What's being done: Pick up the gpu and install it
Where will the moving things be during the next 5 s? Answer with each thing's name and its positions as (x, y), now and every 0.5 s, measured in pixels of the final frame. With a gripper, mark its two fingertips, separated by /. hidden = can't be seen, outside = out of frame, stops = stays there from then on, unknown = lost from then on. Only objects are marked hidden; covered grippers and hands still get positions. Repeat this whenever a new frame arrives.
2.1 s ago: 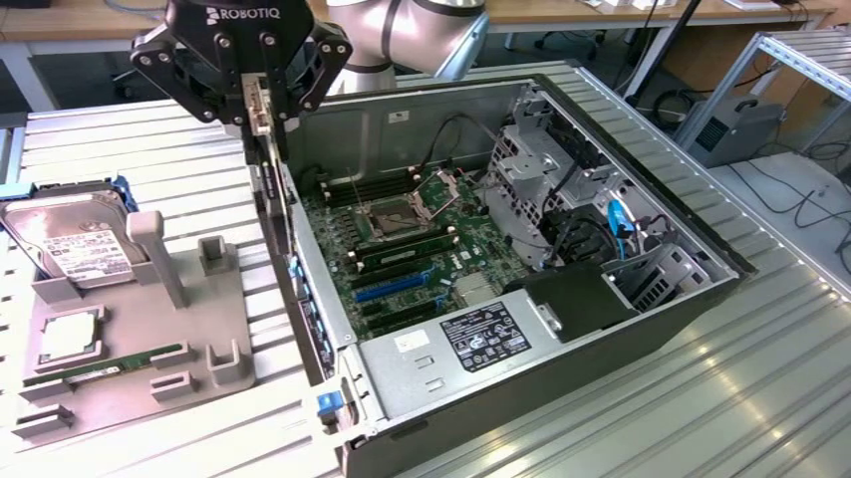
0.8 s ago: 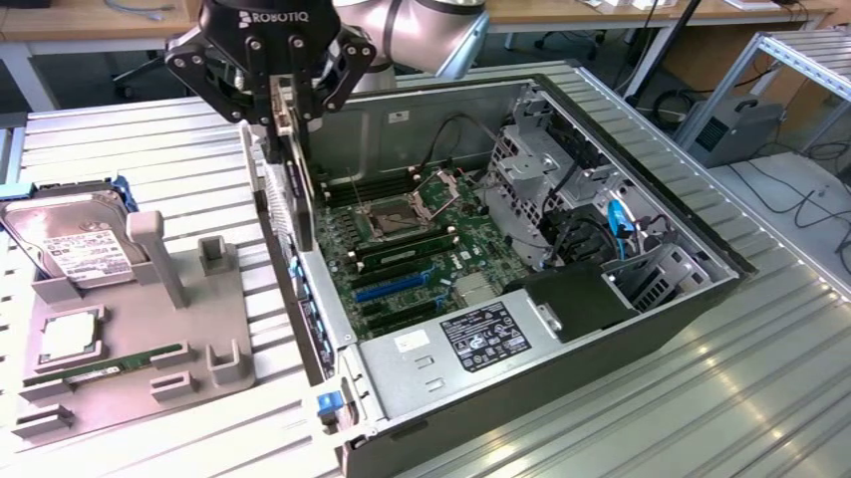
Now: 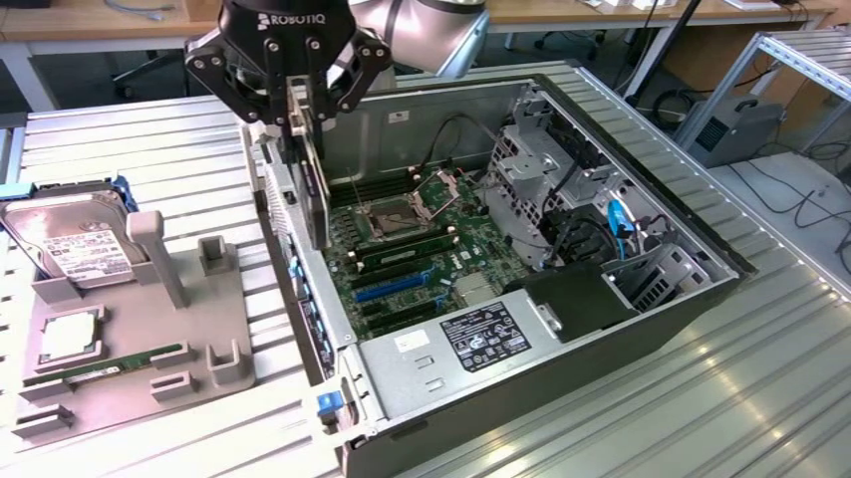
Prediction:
graphics card: (310, 182) (317, 182) (324, 182) (337, 183) (351, 184) (366, 187) (382, 189) (392, 190) (398, 191) (404, 193) (410, 194)
gripper: (398, 142)/(379, 143) (404, 143)/(386, 144) (410, 145)/(392, 146) (417, 146)/(399, 147) (437, 151)/(420, 152) (450, 156)/(434, 157) (462, 162)/(446, 163) (467, 163)/(451, 164) (472, 165)/(456, 166) (478, 166)/(462, 168) (483, 168)/(467, 169)

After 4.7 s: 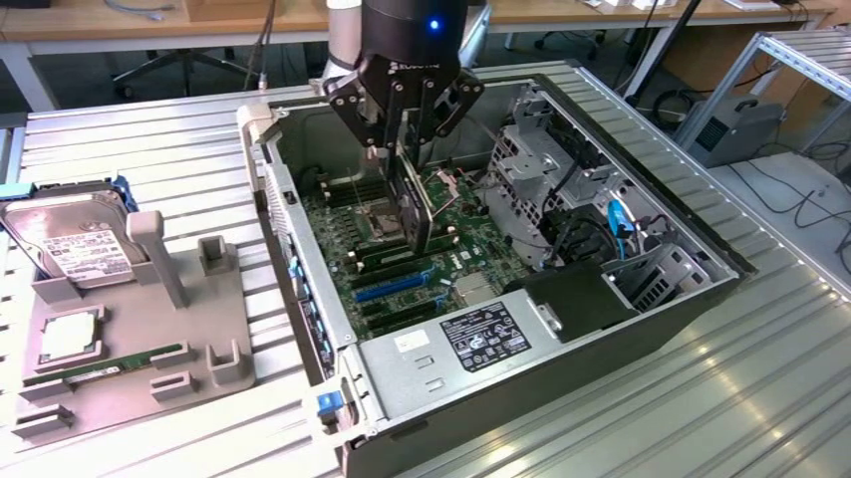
graphics card: (407, 194) (412, 194) (417, 194) (423, 194) (428, 194) (434, 193) (440, 193) (448, 191) (448, 186) (452, 181) (454, 179)
gripper: (480, 167)/(464, 168) (485, 168)/(469, 169) (490, 169)/(475, 171) (495, 171)/(480, 172) (500, 172)/(485, 173) (506, 173)/(491, 175) (515, 175)/(501, 176) (521, 175)/(507, 176) (521, 170)/(507, 171) (526, 168)/(512, 169) (530, 167)/(516, 168)

